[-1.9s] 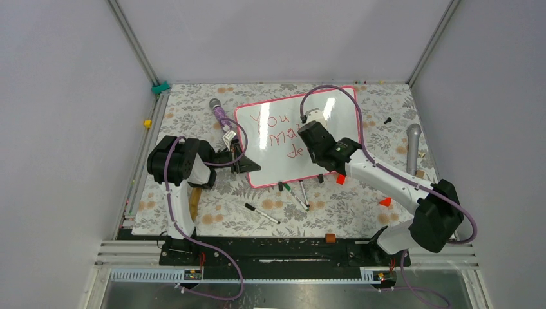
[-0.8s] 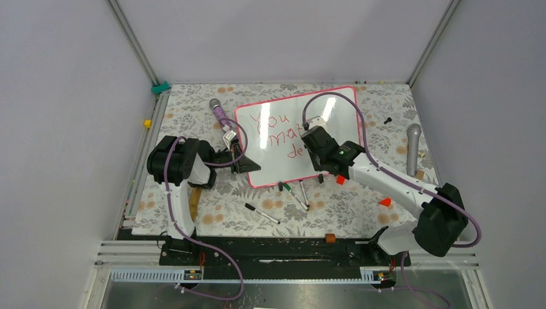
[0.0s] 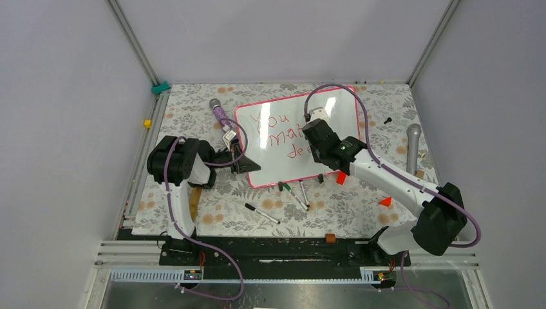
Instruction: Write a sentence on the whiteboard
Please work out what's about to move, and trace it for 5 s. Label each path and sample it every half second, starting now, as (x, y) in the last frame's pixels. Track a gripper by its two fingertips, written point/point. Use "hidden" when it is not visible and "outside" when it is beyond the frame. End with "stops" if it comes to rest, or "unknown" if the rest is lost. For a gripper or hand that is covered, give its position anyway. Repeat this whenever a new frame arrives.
robot's right gripper: (321, 151)/(323, 150) (319, 150)/(321, 149) (321, 148)/(323, 148) (323, 150)/(325, 149) (321, 153)/(323, 152) (319, 152)/(321, 151) (327, 143)/(329, 143) stops

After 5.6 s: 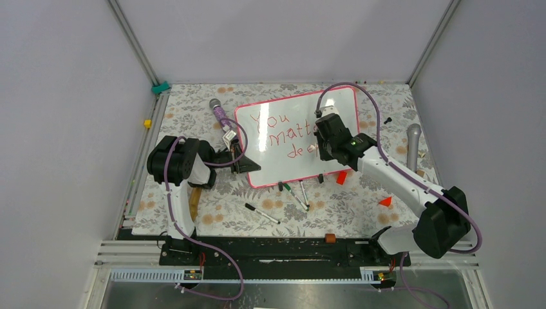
white marker with red ink: (322, 147) (343, 135) (368, 122) (364, 117) (358, 113) (355, 112) (353, 112) (352, 113) (352, 112) (352, 113) (346, 118)
gold microphone: (197, 191) (197, 192) (196, 192) (196, 192) (196, 192) (196, 192) (196, 192) (196, 192) (199, 193) (208, 195) (230, 198)
robot's left gripper: (261, 167)/(261, 167) (261, 167)/(261, 167) (258, 168)/(258, 169) (254, 161)/(256, 166) (231, 148)/(237, 152) (204, 141)/(221, 145) (196, 166)/(214, 161) (186, 167)/(205, 157) (183, 170)/(201, 159) (203, 179)/(215, 165) (225, 161)/(240, 157)
robot's right gripper: (324, 151)/(326, 151) (327, 142)/(329, 142) (359, 120)/(361, 121) (352, 112)/(354, 113) (352, 111)/(354, 112) (350, 111)/(351, 112) (348, 111)/(350, 112) (347, 112)/(348, 112) (348, 111)/(350, 111) (348, 112)/(349, 112) (339, 118)/(341, 119)

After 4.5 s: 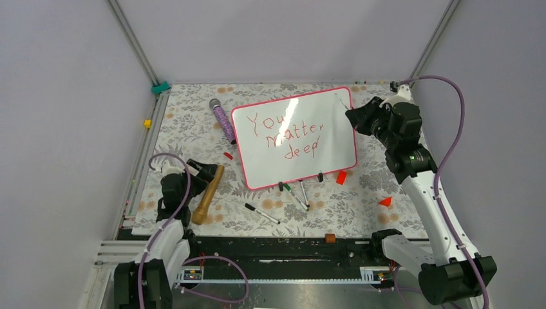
white marker with red ink: (352, 113) (345, 118) (339, 131) (339, 143) (338, 148) (335, 145) stops
gold microphone: (208, 195) (230, 198) (241, 200) stops
robot's left gripper: (204, 178)/(216, 165) (226, 161)/(240, 157) (240, 162)/(246, 162) stops
robot's right gripper: (348, 112)/(349, 112) (339, 118)/(341, 119) (331, 128)/(333, 129) (332, 148)/(333, 148) (329, 150)/(331, 150) stops

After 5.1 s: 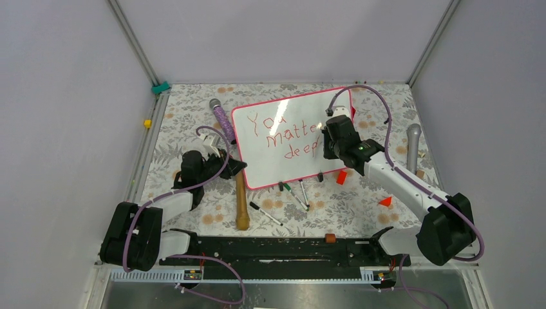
white marker with red ink: (333, 145) (333, 145) hidden hidden hidden hidden hidden hidden hidden (334, 160) (335, 159)
robot's left gripper: (244, 163)/(245, 163) (244, 163)/(245, 163) (244, 163)/(245, 163) (244, 163)/(245, 163) (244, 163)/(245, 163) (244, 163)/(245, 163) (244, 163)/(245, 163) (244, 163)/(245, 163) (240, 160)/(246, 161) (211, 162)/(230, 156) (199, 151)/(212, 133)

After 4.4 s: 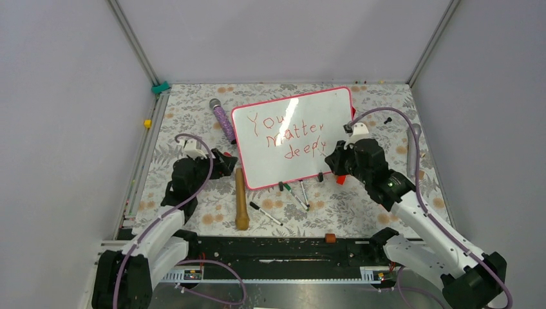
white marker with red ink: (334, 160) (335, 159) (336, 159) (336, 158) (336, 158) (330, 161) (297, 166) (264, 166) (248, 166) (242, 162) (240, 162)
red marker cap: (228, 155) (228, 155) (228, 155) (228, 155) (228, 155) (217, 157) (211, 151) (214, 152) (218, 153) stops
robot's left gripper: (219, 160)/(236, 158) (199, 159)/(212, 142) (207, 158)/(218, 143) (216, 157)/(224, 146) (224, 159)/(228, 152) (221, 159)/(221, 158) (205, 147)/(205, 146) (210, 152)/(210, 151) (215, 152)/(215, 151) stops
robot's right gripper: (326, 159)/(328, 158) (326, 156)/(328, 156) (330, 155)/(332, 155) (331, 155)/(333, 155) (331, 155)/(333, 155) (328, 157)/(330, 157) (296, 164)/(297, 164) (262, 168)/(264, 167) (245, 169)/(246, 167) (242, 165)/(243, 164) (240, 164)/(242, 163)

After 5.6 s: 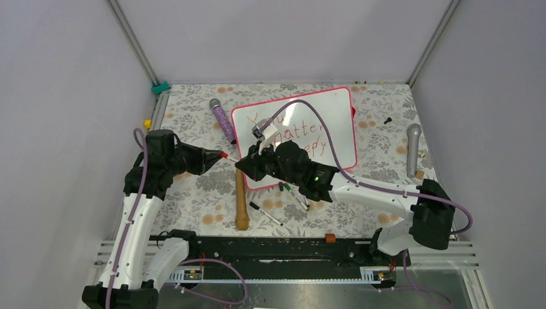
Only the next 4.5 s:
white marker with red ink: (240, 162) (238, 159) (240, 160) (265, 160) hidden hidden hidden hidden (315, 195) (326, 197)
red marker cap: (224, 154) (224, 150) (228, 154) (252, 156) hidden hidden hidden hidden hidden (312, 193)
robot's left gripper: (221, 155)/(221, 153) (224, 150)/(224, 149) (227, 154)/(227, 153) (222, 175)/(227, 152) (204, 167)/(217, 147) (197, 168)/(214, 151) (196, 173)/(213, 156) (198, 169)/(216, 154) (198, 171)/(216, 157) (199, 164)/(219, 156)
robot's right gripper: (236, 163)/(238, 162) (232, 158)/(234, 157) (235, 161)/(237, 159) (254, 160)/(255, 159) (304, 191)/(305, 189) (303, 209)/(304, 208) (295, 208)/(297, 207) (295, 191)/(296, 190) (295, 189)/(312, 182) (331, 162)/(351, 161)

